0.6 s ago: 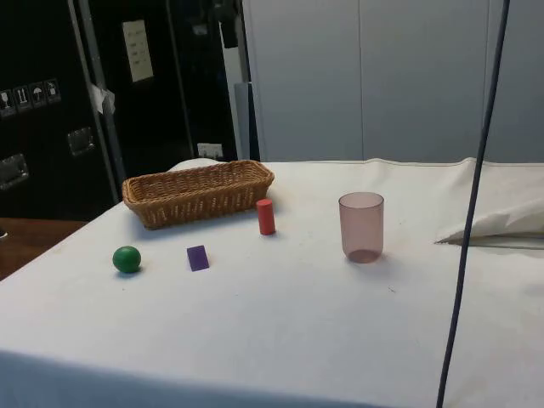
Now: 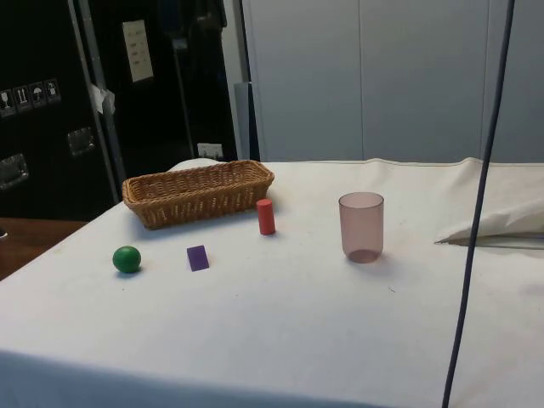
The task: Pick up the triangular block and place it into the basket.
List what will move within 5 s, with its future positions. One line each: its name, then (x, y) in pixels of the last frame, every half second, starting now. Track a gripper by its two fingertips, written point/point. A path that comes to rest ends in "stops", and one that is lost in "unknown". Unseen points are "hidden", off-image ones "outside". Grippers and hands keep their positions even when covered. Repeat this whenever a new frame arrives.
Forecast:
purple triangular block: (198, 258) (198, 258) (198, 258) (198, 258) (198, 258) (198, 258) (198, 258) (198, 258) (198, 258) (199, 258) (188, 247)
black robot gripper: (186, 70)/(218, 59) (186, 100)/(221, 88) (186, 130)/(224, 117) (180, 153)/(221, 139) (177, 177)/(221, 162) (179, 204)/(224, 186) (181, 231)/(229, 212) (175, 242)/(225, 225) (169, 253)/(222, 238) (185, 261)/(207, 255) (175, 249)/(196, 244)

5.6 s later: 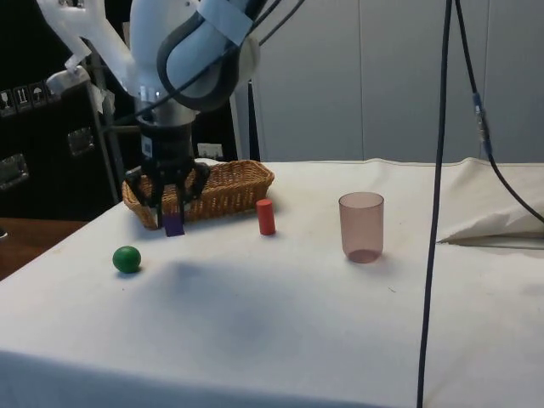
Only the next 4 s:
purple triangular block: (173, 224) (168, 193) (174, 171) (184, 167) (196, 168) (202, 180) (193, 180) (189, 193) (189, 196)
black robot gripper: (160, 228)/(183, 223) (156, 196)/(178, 191) (163, 173)/(183, 169) (174, 170)/(193, 165) (184, 170)/(203, 166) (192, 180)/(209, 177) (183, 183)/(216, 175) (181, 181)/(222, 172) (177, 163)/(219, 154)

